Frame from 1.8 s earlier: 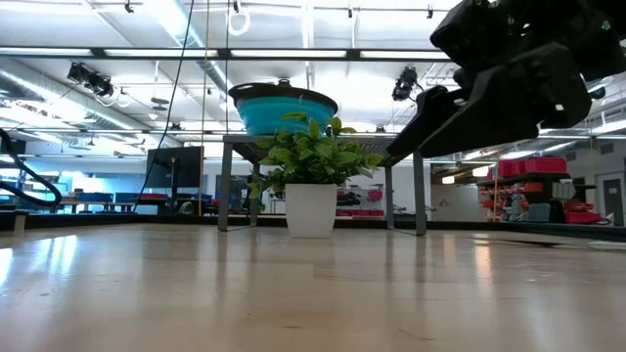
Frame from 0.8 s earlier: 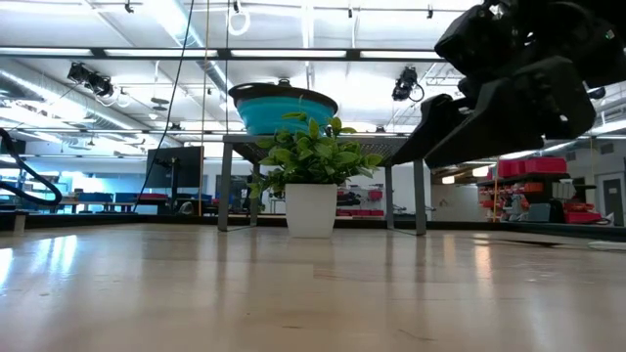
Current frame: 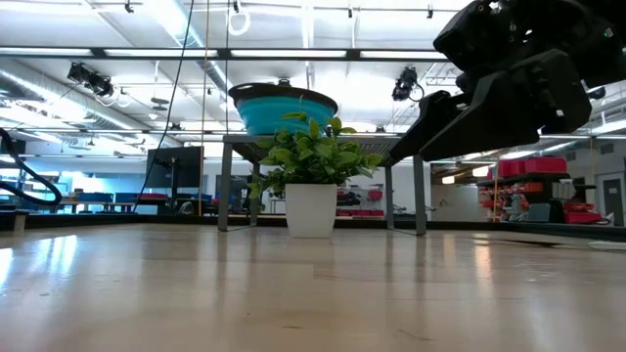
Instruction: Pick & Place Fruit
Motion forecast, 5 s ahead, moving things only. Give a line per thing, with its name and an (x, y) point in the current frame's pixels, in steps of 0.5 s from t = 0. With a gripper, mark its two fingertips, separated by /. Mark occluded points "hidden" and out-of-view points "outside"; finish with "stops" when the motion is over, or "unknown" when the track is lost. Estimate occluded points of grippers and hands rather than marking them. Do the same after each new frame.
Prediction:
round brown fruit: hidden (119, 67) (287, 42) (300, 70) hidden hidden hidden hidden hidden hidden hidden
robot's left gripper: outside (116, 101)/(130, 91) (279, 55)/(294, 61) (297, 83)/(310, 84) (290, 88)/(309, 87) (311, 46)/(326, 36) (316, 33)/(327, 12) (278, 42)/(272, 2) (244, 74)/(232, 37) stops
robot's right gripper: (423, 157)/(393, 155) (420, 150)/(391, 151) (431, 142)/(398, 153) (439, 148)/(406, 162) (435, 140)/(408, 162) (513, 168)/(460, 201) (590, 160)/(507, 193) (543, 90)/(475, 147) outside outside outside

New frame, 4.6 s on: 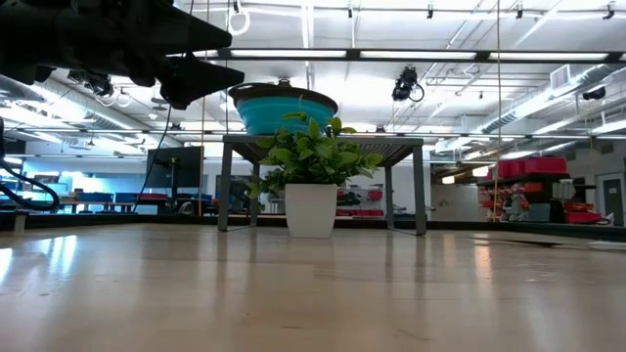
oblong yellow-orange fruit: hidden hidden hidden hidden hidden hidden hidden hidden (575, 172) (557, 185) (535, 202)
robot's right gripper: outside outside outside outside outside outside outside outside (522, 161)/(530, 174) (458, 156)/(469, 166) (465, 175)/(473, 186)

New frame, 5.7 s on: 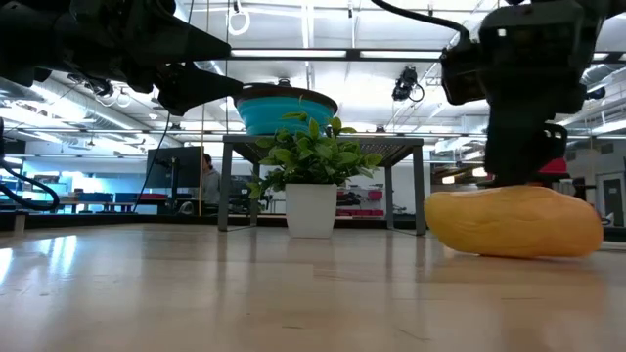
oblong yellow-orange fruit: (514, 222) (509, 223) (509, 223) (505, 222) (474, 196) (443, 170) (412, 145) (325, 36) (307, 28) (282, 42) hidden
robot's left gripper: (242, 87)/(231, 52) (242, 87)/(231, 53) (242, 88)/(231, 53) (242, 88)/(231, 53) (241, 91)/(231, 58) (240, 99)/(230, 67) (224, 111)/(218, 79) (208, 130)/(205, 104) (210, 123)/(214, 112) (217, 124)/(222, 126) (217, 130)/(223, 133)
robot's right gripper: (489, 173)/(498, 197) (485, 182)/(487, 196) (488, 176)/(477, 189) (507, 217)/(488, 218) (516, 230)/(495, 224) (505, 224)/(492, 221) (420, 156)/(418, 162) (318, 45)/(334, 50) (300, 33)/(313, 42) (276, 49)/(290, 53) (270, 73)/(285, 73)

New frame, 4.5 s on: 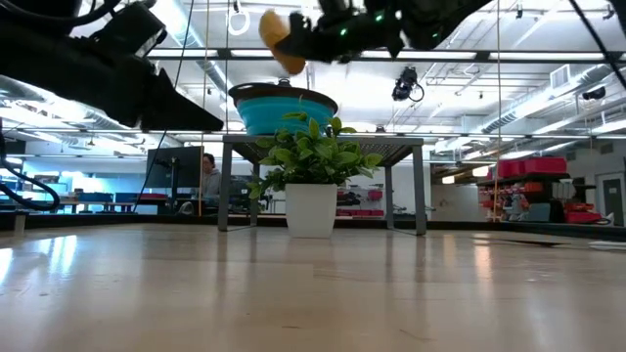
robot's left gripper: (217, 124)/(222, 126) (217, 130)/(223, 133) (217, 131)/(222, 134) (216, 133)/(221, 136) (216, 133)/(221, 136) (215, 135)/(220, 139) (215, 135)/(220, 139) (219, 131)/(223, 130) (222, 126)/(226, 120) stops
robot's right gripper: (276, 49)/(290, 53) (270, 73)/(285, 73) (276, 83)/(295, 78) (291, 82)/(310, 69) (304, 76)/(324, 61) (298, 33)/(320, 18) (303, 69)/(319, 61) (388, 74)/(388, 94) (589, 173)/(561, 172) outside outside

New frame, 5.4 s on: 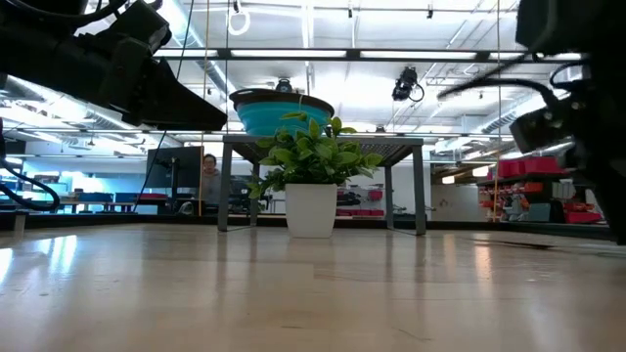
knife with pale handle: (563, 246) (563, 246) (563, 246) (563, 246) (563, 246) (563, 246) (563, 246) (563, 246) (564, 247) (565, 247) (523, 176)
robot's right gripper: outside outside/(620, 228) (567, 146)/(554, 162) outside outside outside outside outside outside (621, 252)/(620, 250) (542, 176)/(544, 177)

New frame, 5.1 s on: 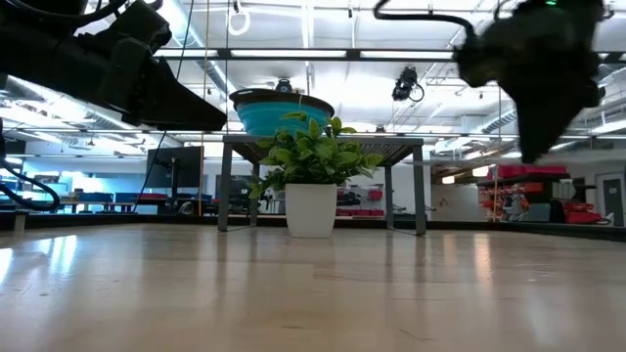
knife with pale handle: (515, 161) (439, 102) (411, 107) (383, 113) (361, 119) (365, 126) (368, 131) (370, 133) stops
robot's right gripper: (529, 164)/(532, 166) (431, 107)/(436, 111) (375, 87)/(380, 90) (346, 106)/(351, 109) (355, 121)/(359, 124) (360, 131)/(364, 134) (362, 133)/(366, 135) (363, 133)/(367, 135) (366, 135)/(370, 137) stops

